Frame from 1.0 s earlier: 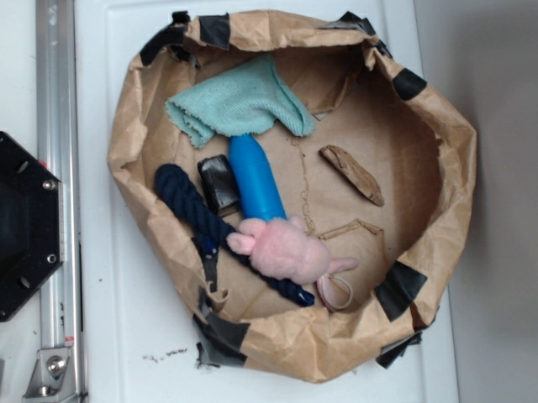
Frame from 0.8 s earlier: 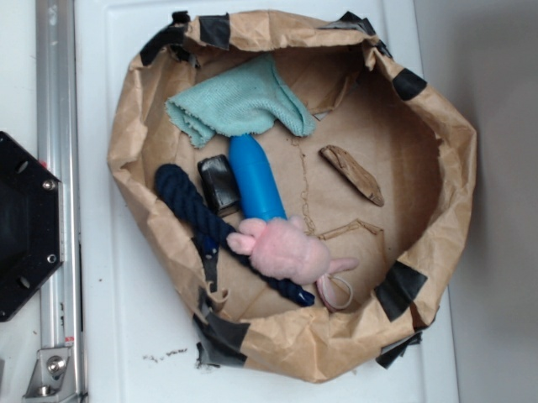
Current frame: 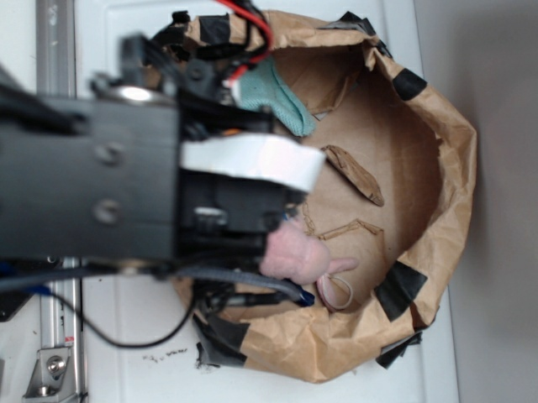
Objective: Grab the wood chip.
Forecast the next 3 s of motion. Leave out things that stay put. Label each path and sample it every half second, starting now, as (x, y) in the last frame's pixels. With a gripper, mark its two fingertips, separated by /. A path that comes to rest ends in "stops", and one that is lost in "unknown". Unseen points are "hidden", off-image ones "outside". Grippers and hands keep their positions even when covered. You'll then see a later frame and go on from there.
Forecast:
black robot gripper: (220, 256)/(210, 113) (271, 207)/(270, 89) (318, 193)/(321, 88) (329, 198)/(334, 107) (340, 204)/(346, 127) (335, 187)/(339, 130) (318, 155)/(319, 122)

